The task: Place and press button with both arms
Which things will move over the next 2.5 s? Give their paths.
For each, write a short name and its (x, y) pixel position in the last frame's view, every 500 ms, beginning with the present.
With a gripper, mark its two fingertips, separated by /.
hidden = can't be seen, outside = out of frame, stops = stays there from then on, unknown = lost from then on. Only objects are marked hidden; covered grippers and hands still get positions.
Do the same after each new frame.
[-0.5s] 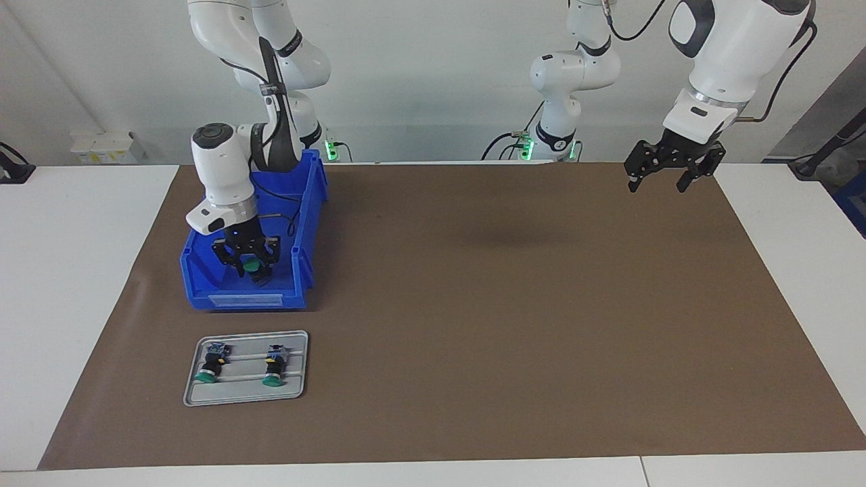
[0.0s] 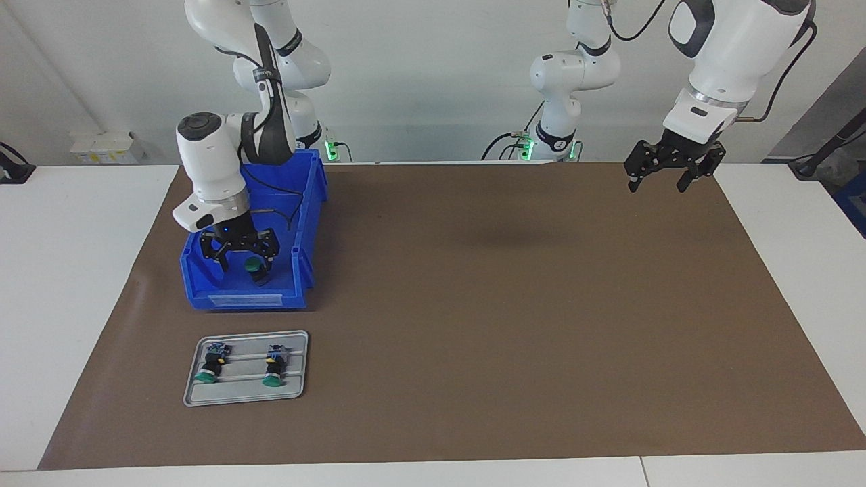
robot's right gripper: (228, 270)/(268, 268) (192, 227)/(237, 230) (164, 181)/(212, 186) (167, 183)/(216, 187) (171, 180)/(220, 184) (173, 178)/(222, 181)

